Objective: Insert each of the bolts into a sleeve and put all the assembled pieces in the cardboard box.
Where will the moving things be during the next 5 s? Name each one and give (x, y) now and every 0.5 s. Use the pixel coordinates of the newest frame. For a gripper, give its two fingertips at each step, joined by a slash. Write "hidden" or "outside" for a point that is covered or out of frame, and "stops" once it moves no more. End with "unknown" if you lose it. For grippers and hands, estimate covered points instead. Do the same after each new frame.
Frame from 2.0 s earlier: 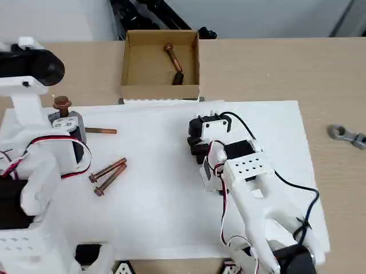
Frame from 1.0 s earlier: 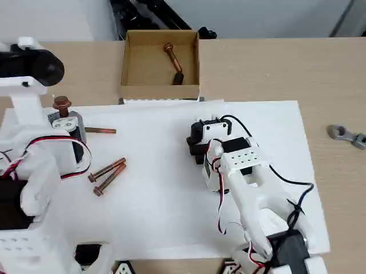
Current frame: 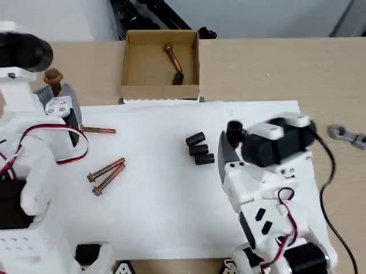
copper flange bolt: (56, 88) (90, 65) (119, 66) (148, 66) (169, 71) (174, 79) (178, 86) (185, 92) (188, 96) (176, 87) (183, 91)
black sleeve: (234, 133) (220, 103) (207, 115) (194, 127) (187, 133) (185, 134) (186, 134) hidden hidden (185, 134) (185, 134)
left gripper: (50, 86)/(64, 84) (85, 64)/(100, 62) (114, 65)/(129, 61) (142, 65)/(159, 61) (162, 69)/(180, 67) (167, 76)/(187, 76) (170, 83)/(191, 84) (177, 88)/(198, 90) (181, 93)/(200, 96) (169, 84)/(186, 85) (177, 88)/(195, 89)
right gripper: (224, 132)/(241, 129) (208, 103)/(228, 98) (196, 115)/(215, 109) (183, 127)/(202, 120) (176, 134)/(194, 125) stops

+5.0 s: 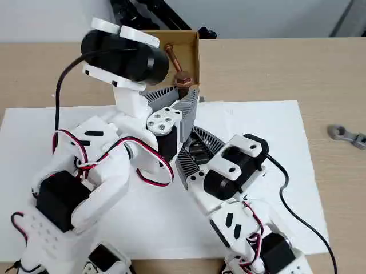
copper flange bolt: (183, 91) (184, 94) (184, 96) (187, 106) (184, 112) (186, 111) hidden hidden hidden hidden hidden
black sleeve: (185, 134) hidden hidden hidden hidden (187, 114) hidden hidden hidden (167, 56) hidden
left gripper: (177, 88)/(195, 89) (177, 91)/(195, 94) (178, 94)/(196, 96) (177, 99)/(201, 101) (174, 104)/(202, 111) (145, 89)/(164, 95) (114, 92)/(128, 95) (85, 109)/(100, 111) (63, 126)/(77, 125) (67, 138)/(79, 138) (65, 128)/(80, 127)
right gripper: (174, 136)/(192, 126) (174, 136)/(192, 126) (175, 136)/(192, 126) (175, 136)/(193, 126) (176, 135)/(194, 125) (176, 119)/(195, 110) (172, 95)/(190, 88) (166, 69)/(181, 64) (161, 50)/(175, 45) (162, 55)/(179, 50) (167, 47)/(185, 41)

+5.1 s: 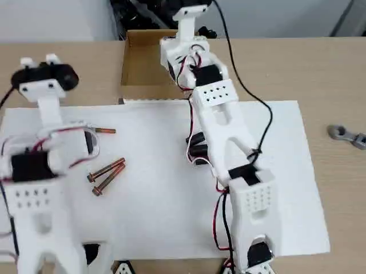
copper flange bolt: (96, 130) (96, 130) (96, 130) (96, 130) (96, 130) (96, 130) (97, 129) (94, 133) (92, 120) (86, 121) (81, 125)
left gripper: (64, 123)/(80, 122) (65, 118)/(85, 124) (71, 132)/(83, 130) (74, 135)/(86, 125) (79, 133)/(93, 121) (87, 136)/(95, 126) (89, 133)/(95, 125) (88, 135)/(94, 129) (85, 117)/(94, 113) (77, 106)/(88, 104) (74, 110)/(85, 109)
right gripper: (169, 43)/(186, 38) (199, 59)/(216, 54) (238, 83)/(253, 80) (251, 122)/(265, 118) (246, 144)/(257, 140) (244, 150)/(254, 146) (244, 150)/(254, 146) (238, 151)/(248, 147) (225, 144)/(238, 140) (200, 122)/(215, 118) (190, 123)/(208, 122)

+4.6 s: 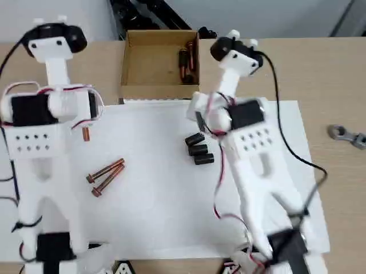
copper flange bolt: (84, 122) (80, 126) (79, 127) (79, 127) (79, 127) (81, 129) (82, 131) (82, 131) (82, 131) (82, 131) (80, 118)
black sleeve: (195, 139) (195, 139) (195, 139) (195, 139) (195, 139) (195, 139) (194, 138) (193, 138) (192, 142) (194, 136) (209, 128)
black sleeve: (204, 159) (204, 159) (204, 159) (204, 159) (204, 159) (204, 159) (204, 162) (205, 166) (205, 169) stops
left gripper: (75, 105)/(86, 103) (73, 112)/(84, 110) (73, 113)/(84, 112) (73, 113)/(84, 112) (73, 113)/(84, 112) (74, 115)/(85, 114) (74, 117)/(86, 116) (74, 117)/(86, 116) (74, 117)/(86, 116) (74, 117)/(86, 116) (73, 107)/(84, 106)
right gripper: (195, 118)/(210, 113) (189, 124)/(207, 124) (184, 127)/(203, 133) (183, 128)/(201, 137) (181, 128)/(199, 138) (176, 128)/(196, 142) (177, 129)/(196, 144) (179, 131)/(196, 146) (182, 136)/(194, 149) (185, 131)/(198, 140) (199, 125)/(216, 128)

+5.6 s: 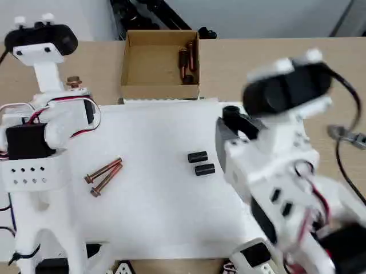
copper flange bolt: (77, 97) (109, 84) (139, 75) (163, 70) (172, 67) (184, 75) (190, 83) (197, 91) (196, 91) (194, 92) (192, 92)
black sleeve: (231, 118) (229, 134) (213, 138) (193, 132) (194, 130) (192, 132) hidden hidden hidden (191, 133) (191, 133)
left gripper: (70, 93)/(82, 91) (103, 82)/(114, 82) (133, 73)/(145, 74) (158, 67)/(172, 69) (166, 65)/(183, 66) (178, 74)/(195, 75) (185, 81)/(200, 83) (191, 89)/(206, 91) (191, 88)/(205, 91) (189, 90)/(202, 92) (188, 90)/(200, 92)
right gripper: (219, 119)/(240, 114) (218, 134)/(237, 128) (203, 137)/(221, 130) (184, 132)/(201, 124) (184, 129)/(202, 121) (183, 132)/(200, 124) stops

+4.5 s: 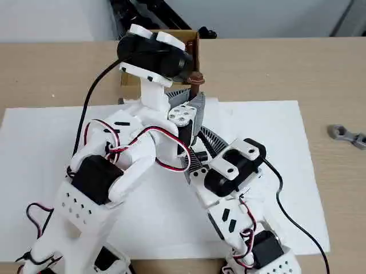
copper flange bolt: (194, 92) (192, 92) (190, 92) (190, 95) (192, 105) (194, 115) (197, 121) (187, 75) (170, 48) (181, 41) (173, 53)
black sleeve: (191, 133) (191, 133) (189, 135) (189, 135) (191, 132) (193, 130) (197, 127) (188, 80) (170, 50) (181, 42) (173, 52)
left gripper: (189, 90)/(202, 92) (188, 90)/(200, 92) (185, 89)/(198, 91) (184, 92)/(199, 95) (185, 101)/(205, 106) (186, 111)/(211, 117) (166, 113)/(194, 120) (109, 112)/(121, 115) (70, 125)/(81, 126) (66, 131)/(77, 132) (69, 137)/(79, 138)
right gripper: (182, 133)/(199, 125) (182, 133)/(199, 125) (180, 135)/(196, 126) (179, 135)/(195, 127) (181, 133)/(198, 125) (184, 132)/(201, 123) (189, 126)/(205, 118) (179, 81)/(195, 74) (162, 51)/(177, 46) (174, 44)/(189, 40) (173, 51)/(193, 45)

